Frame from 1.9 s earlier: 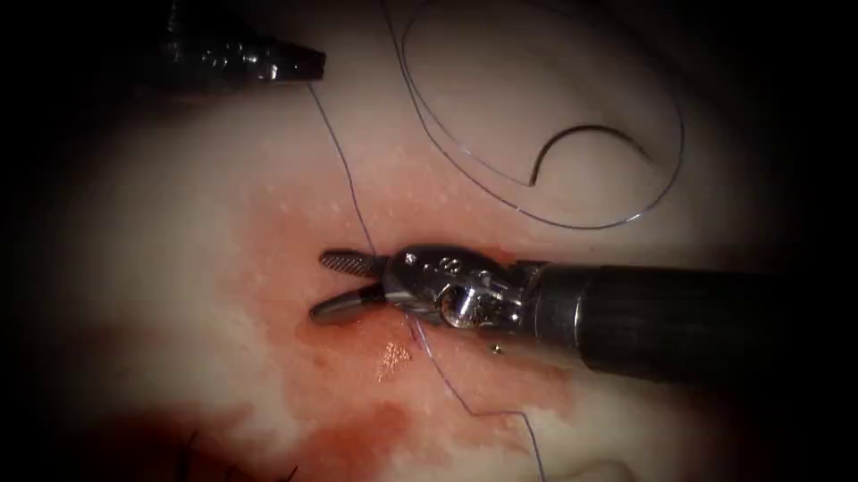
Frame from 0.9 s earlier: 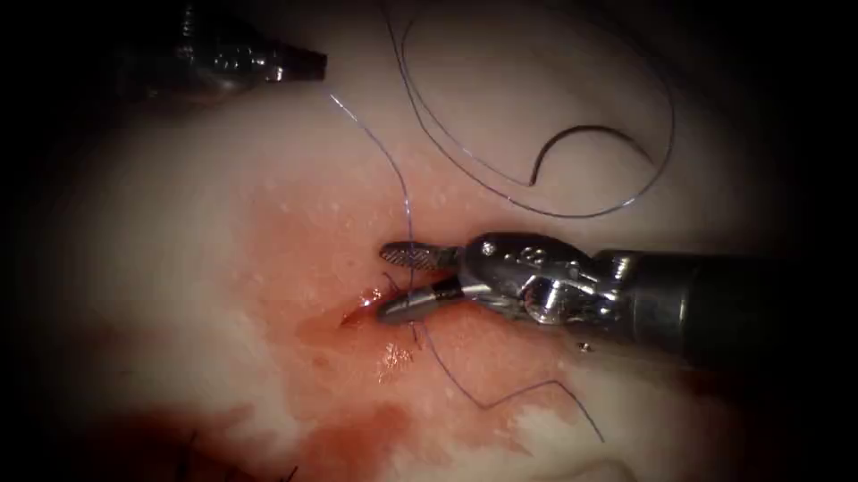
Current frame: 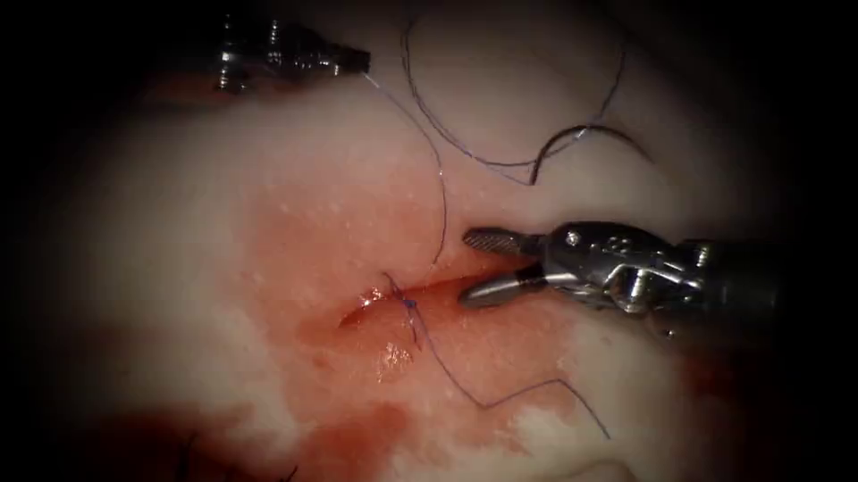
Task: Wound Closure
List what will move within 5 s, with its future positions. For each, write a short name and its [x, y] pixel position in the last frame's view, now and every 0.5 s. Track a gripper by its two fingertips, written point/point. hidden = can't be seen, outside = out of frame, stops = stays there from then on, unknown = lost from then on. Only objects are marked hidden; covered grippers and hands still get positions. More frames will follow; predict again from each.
long blue suture thread: [489, 99] [460, 111] [469, 98] [463, 113] [459, 122] stops
short blue suture piece: [513, 391] [513, 391] [513, 391] [513, 391] [513, 391] [513, 391] [513, 391] [502, 351] [461, 280] [440, 256] [436, 246]
left gripper: [369, 58]/[367, 67] [337, 12]/[353, 102] [288, 0]/[330, 87] [308, 69]/[327, 190] [384, 177]/[387, 312] [525, 314]/[521, 431] [578, 347]/[572, 426] [560, 313]/[558, 326] [487, 231]/[486, 244] [462, 203]/[461, 216] [454, 193]/[453, 206]
right gripper: [464, 237]/[460, 300] [456, 245]/[450, 307] [468, 249]/[464, 311] [473, 253]/[470, 315] [483, 253]/[480, 316] [497, 248]/[494, 313] [497, 248]/[495, 311] [496, 250]/[494, 313] [480, 255]/[482, 319] [443, 262]/[442, 329] [401, 278]/[401, 347]

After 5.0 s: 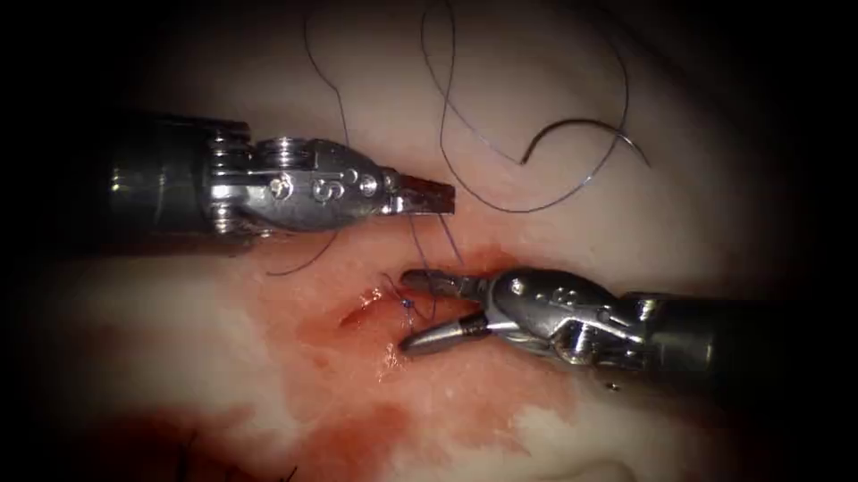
short blue suture piece: [436, 246] [434, 244] [433, 243] [433, 242] [433, 241] [362, 183] [223, 140] [214, 245] [209, 249] stops
left gripper: [454, 193]/[453, 206] [454, 192]/[452, 206] [452, 191]/[451, 206] [451, 190]/[450, 205] [450, 189]/[448, 204] [397, 149]/[396, 163] [270, 114]/[269, 127] [220, 147]/[214, 238] [158, 153]/[143, 252] [130, 118]/[109, 217] [189, 131]/[183, 190]
right gripper: [401, 278]/[401, 347] [377, 279]/[375, 347] [368, 288]/[365, 343] [368, 301]/[366, 337] [369, 315]/[367, 331] [392, 305]/[394, 356] [426, 297]/[431, 362] [432, 300]/[437, 366] [432, 304]/[437, 370] [436, 304]/[442, 370] [465, 287]/[472, 354]

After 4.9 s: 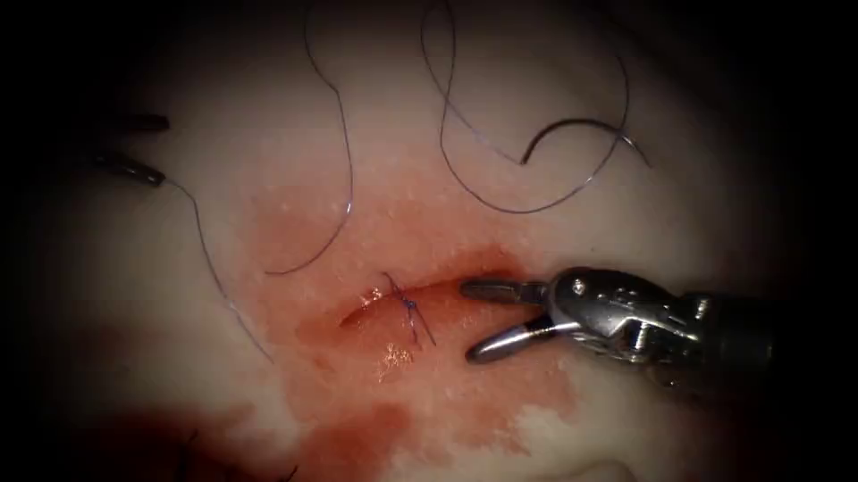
curved suture needle: [585, 134] [585, 134] [585, 134] [585, 134] [585, 134] [585, 134] [585, 134] [585, 134] [584, 135] [582, 153] [595, 160]
long blue suture thread: [459, 122] [459, 122] [459, 122] [459, 122] [459, 122] [459, 122] [459, 122] [459, 122] [459, 123] [436, 111] [444, 106]
left gripper: [168, 123]/[161, 179] [276, 162]/[273, 234] [393, 225]/[392, 298] [457, 257]/[460, 325] [491, 276]/[492, 340] [493, 277]/[496, 339] stops
right gripper: [460, 288]/[466, 355] [487, 285]/[495, 349] [510, 275]/[517, 336] [526, 265]/[530, 327] [536, 256]/[539, 319] [543, 246]/[544, 309] [568, 187]/[571, 252] [561, 142]/[569, 204] [547, 119]/[557, 178] [531, 132]/[537, 162] [542, 136]/[545, 149]

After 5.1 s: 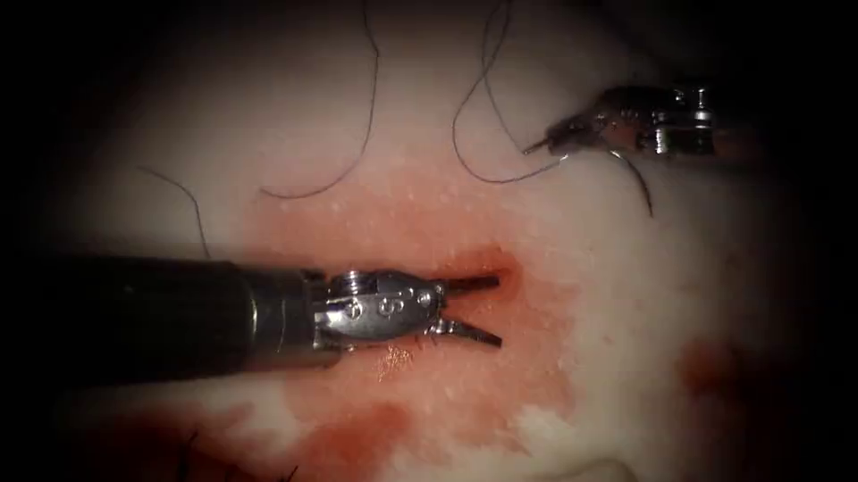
curved suture needle: [599, 159] [586, 172] [543, 191] [509, 208] [500, 221] [491, 233] [488, 246] [487, 258] [485, 268] [500, 265] [532, 221]
long blue suture thread: [452, 107] [518, 65] [530, 57] [543, 60] [548, 68] [554, 75] [563, 82] [573, 89] [578, 94] [556, 76] [570, 80]
left gripper: [497, 281]/[500, 343] [501, 239]/[515, 291] [504, 218]/[523, 274] [502, 215]/[521, 272] [501, 225]/[512, 264] [500, 235]/[503, 257] [497, 239]/[499, 256] [493, 241]/[496, 257] [489, 242]/[493, 257] [503, 246]/[503, 261] [497, 228]/[513, 296]
right gripper: [547, 134]/[551, 147] [539, 125]/[541, 139] [503, 128]/[502, 145] [470, 136]/[467, 155] [462, 141]/[460, 162] [455, 146]/[452, 169] [451, 150]/[448, 191] [449, 154]/[445, 217] [445, 154]/[442, 237] [456, 198]/[457, 225] [497, 165]/[499, 190]

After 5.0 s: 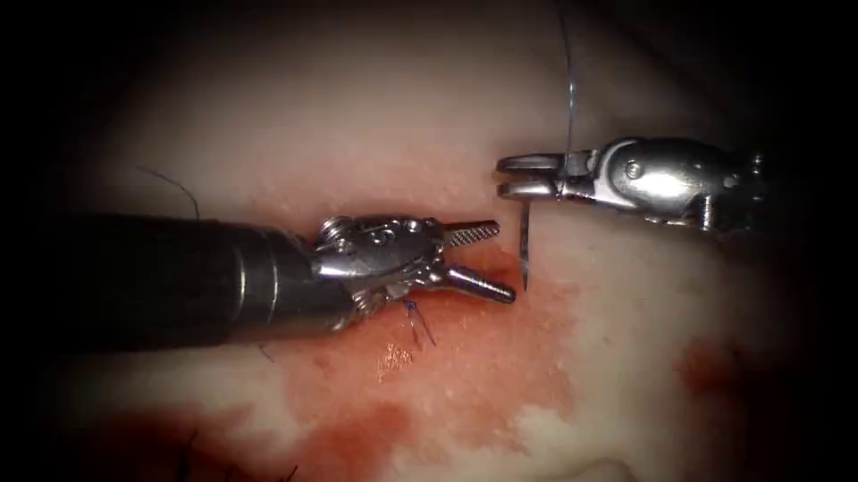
curved suture needle: [532, 221] [509, 211] [486, 200] [475, 206] [467, 215] [464, 245] [464, 274] [465, 281] [471, 276] [471, 280] [470, 286]
long blue suture thread: [570, 80] [548, 88] [527, 96] [515, 107] [506, 118] [549, 97] [557, 121] [568, 128] [572, 123] [569, 126] [566, 139]
left gripper: [497, 228]/[513, 296] [496, 270]/[512, 332] [494, 313]/[510, 368] [492, 323]/[507, 375] [490, 325]/[503, 375] [482, 313]/[493, 360] [474, 303]/[485, 347] stops
right gripper: [497, 165]/[499, 190] [475, 159]/[476, 183] [453, 154]/[454, 177] [444, 163]/[444, 185] [438, 176]/[438, 197] [438, 208]/[437, 228] [439, 237]/[437, 257] [439, 246]/[438, 267] [445, 242]/[442, 265] [443, 245]/[442, 270] [442, 252]/[440, 279]

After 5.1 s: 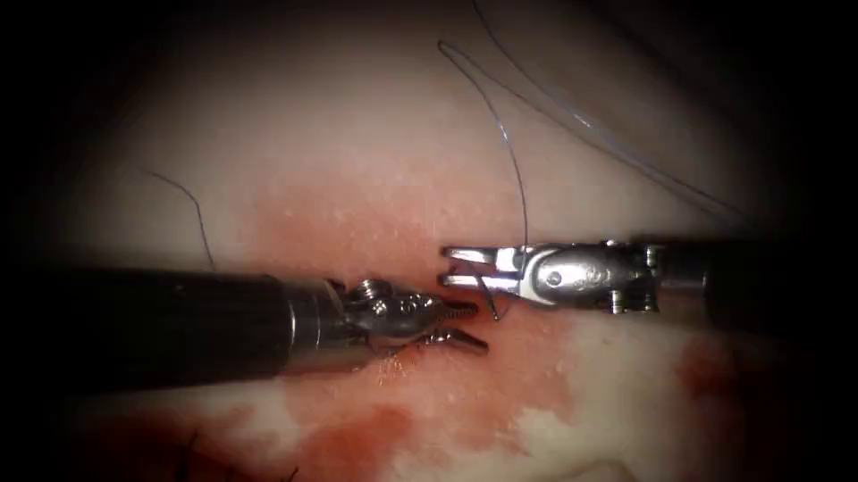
curved suture needle: [471, 287] [471, 295] [475, 261] [471, 251] [465, 244] [461, 242] [457, 238] [456, 235] [462, 242] [468, 247] [466, 237]
long blue suture thread: [566, 142] [564, 153] [575, 115] [556, 110] [539, 102] [531, 95] [524, 90] [524, 82] [518, 76] [512, 72] [511, 68]
right gripper: [442, 253]/[440, 280] [442, 264]/[440, 291] [449, 221]/[448, 248] [439, 211]/[438, 234] [428, 203]/[430, 224] [426, 192]/[427, 212] [421, 185]/[424, 204] [420, 176]/[421, 193] [424, 190]/[426, 208] [429, 204]/[432, 221] [428, 191]/[431, 208]

